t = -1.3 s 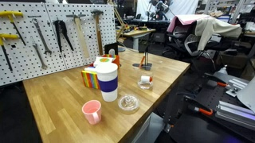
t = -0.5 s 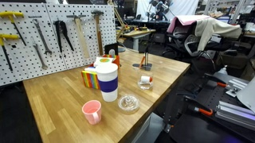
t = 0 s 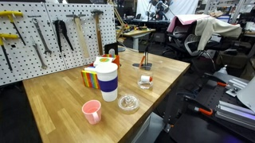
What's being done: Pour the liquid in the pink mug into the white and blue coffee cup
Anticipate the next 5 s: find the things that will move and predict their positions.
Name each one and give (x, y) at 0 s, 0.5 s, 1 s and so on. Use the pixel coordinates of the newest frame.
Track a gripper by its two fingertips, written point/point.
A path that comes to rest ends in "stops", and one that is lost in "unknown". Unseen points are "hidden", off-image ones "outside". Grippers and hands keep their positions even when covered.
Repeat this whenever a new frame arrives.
gripper: outside (183, 3)/(190, 1) (151, 6)/(159, 5) (150, 4)/(158, 3) (138, 16)/(143, 17) (120, 38)/(117, 45) (119, 37)/(116, 45) (115, 66)/(99, 86) (115, 73)/(96, 95) (118, 80)/(100, 103) (113, 104)/(93, 126)

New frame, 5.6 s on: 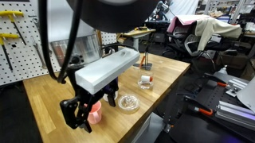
pink mug: (92, 112) (92, 112) (92, 112) (91, 112) (91, 113) (90, 113) (88, 113) (83, 108) (86, 91) (108, 64) (128, 50)
gripper: (111, 106)/(90, 128) (109, 108)/(85, 127) (106, 108)/(83, 125) (104, 111)/(81, 128) (105, 112)/(85, 127) (100, 119)/(92, 124) (98, 121)/(94, 124) (92, 114)/(88, 117) (92, 102)/(88, 106) (116, 64)/(113, 66) (146, 47)/(144, 49)

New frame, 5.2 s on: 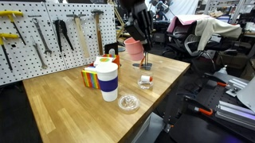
pink mug: (135, 49) (128, 54) (125, 51) (123, 48) (121, 51) (120, 50) (120, 49) (119, 48) stops
gripper: (149, 48)/(147, 50) (141, 52)/(140, 54) (141, 52)/(140, 54) (135, 43)/(134, 45) (132, 45)/(132, 47) (130, 41)/(130, 43) (129, 40)/(129, 42) (127, 38)/(128, 40) (124, 37)/(125, 38) stops

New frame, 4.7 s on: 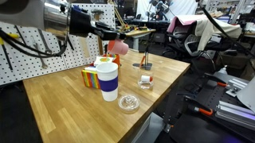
pink mug: (118, 47) (117, 46) (115, 51) (113, 57) (97, 67) (78, 70) (99, 68) (101, 69) (96, 68) (92, 64) (89, 59)
white and blue coffee cup: (108, 82) (108, 82) (108, 82) (108, 82) (105, 82) (94, 85) (103, 83) (104, 87) (103, 87) (104, 87) (106, 88)
gripper: (123, 36)/(124, 37) (122, 35)/(123, 37) (121, 37)/(122, 38) (120, 46)/(120, 48) (105, 60)/(104, 62) (89, 65)/(87, 67) (113, 61)/(112, 63) (113, 64)/(111, 66) (105, 65)/(102, 67) (102, 62)/(99, 65) (103, 53)/(100, 55)

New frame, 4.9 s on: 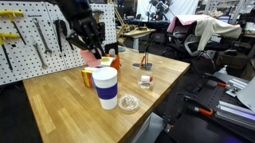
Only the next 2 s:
pink mug: (91, 57) (83, 65) (74, 72) (69, 114) (77, 136)
gripper: (102, 56)/(99, 58) (97, 52)/(94, 54) (91, 71)/(88, 74) (88, 114)/(86, 118) (95, 127)/(93, 135)

